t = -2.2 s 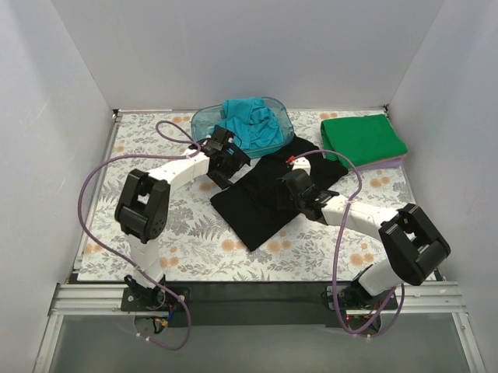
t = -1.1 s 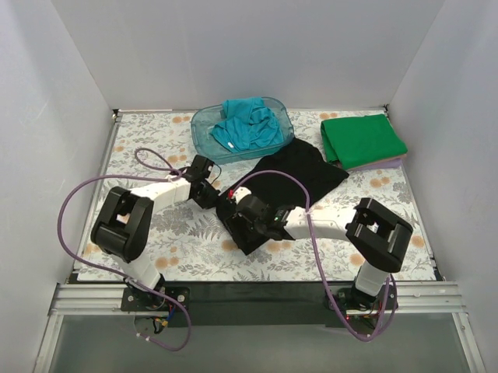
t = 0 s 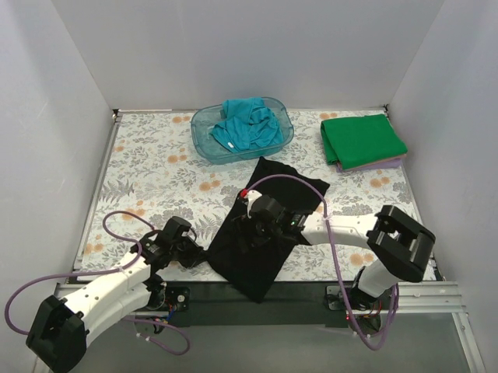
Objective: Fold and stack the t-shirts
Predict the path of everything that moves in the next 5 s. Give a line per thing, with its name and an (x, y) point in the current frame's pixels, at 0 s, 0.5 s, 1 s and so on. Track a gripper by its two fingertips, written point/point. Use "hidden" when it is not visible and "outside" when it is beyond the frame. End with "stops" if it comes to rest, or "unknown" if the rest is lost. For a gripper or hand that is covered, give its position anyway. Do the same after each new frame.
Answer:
black t-shirt: (264, 227) (263, 226) (263, 226) (261, 226) (259, 228) (255, 228) (254, 231) (251, 237) (254, 228) (260, 217) (268, 210)
robot's left gripper: (209, 257)/(209, 257) (208, 258)/(208, 258) (207, 258)/(208, 258) (205, 259)/(205, 259) (202, 261)/(202, 260) (198, 262)/(198, 262) (198, 249)/(198, 248) (185, 252)/(185, 252) (204, 221)/(204, 221) (237, 177)/(237, 176) (262, 177)/(271, 170)
robot's right gripper: (233, 246)/(252, 236) (237, 221)/(255, 209) (261, 254)/(279, 245) (246, 272)/(261, 252) (250, 301)/(260, 278) (254, 288)/(258, 281) (253, 284)/(254, 282) (238, 302)/(239, 300) (260, 257)/(261, 256) (291, 217)/(293, 216) (305, 218)/(308, 218)

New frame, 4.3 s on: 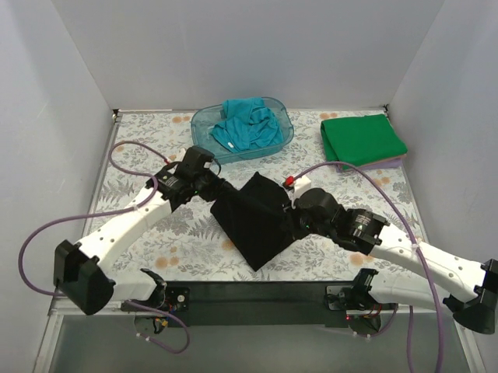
black t-shirt: (257, 220) (267, 210) (271, 211) (271, 211) (271, 211) (270, 211) (270, 205) (266, 198) (264, 196) (265, 193) (289, 177)
robot's left gripper: (227, 186)/(227, 186) (258, 171)/(259, 171) (259, 172)/(279, 160) (219, 192)/(241, 177) (210, 204)/(232, 190) (220, 191)/(243, 181) (206, 198)/(228, 186) (197, 217)/(218, 203) (191, 222)/(212, 207) (186, 227)/(206, 210) (180, 227)/(200, 209)
robot's right gripper: (282, 226)/(283, 225) (301, 214)/(303, 214) (300, 216)/(323, 218) (273, 229)/(295, 226) (274, 228)/(298, 231) (279, 230)/(298, 240) (294, 207)/(310, 219) (283, 190)/(302, 191) (284, 199)/(305, 201) (285, 200)/(297, 201) (314, 166)/(314, 166)

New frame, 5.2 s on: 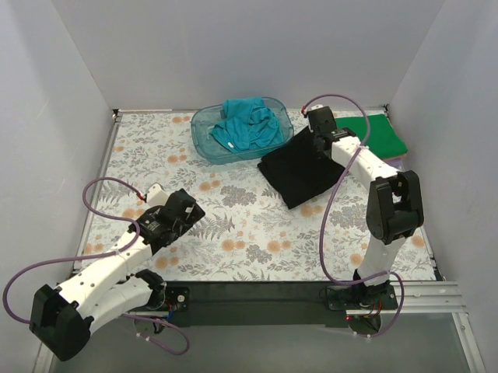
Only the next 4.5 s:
black t-shirt: (302, 168) (327, 142) (337, 132) (346, 126) (357, 126) (361, 131) (361, 132) stops
robot's right gripper: (327, 150)/(327, 150) (352, 117)/(352, 117) (367, 107)/(367, 107) (374, 103)/(374, 103) (399, 119)/(399, 119) (380, 125)/(400, 126) (367, 119)/(394, 121) (353, 151)/(378, 152) (357, 142)/(385, 147) (330, 207)/(354, 213)

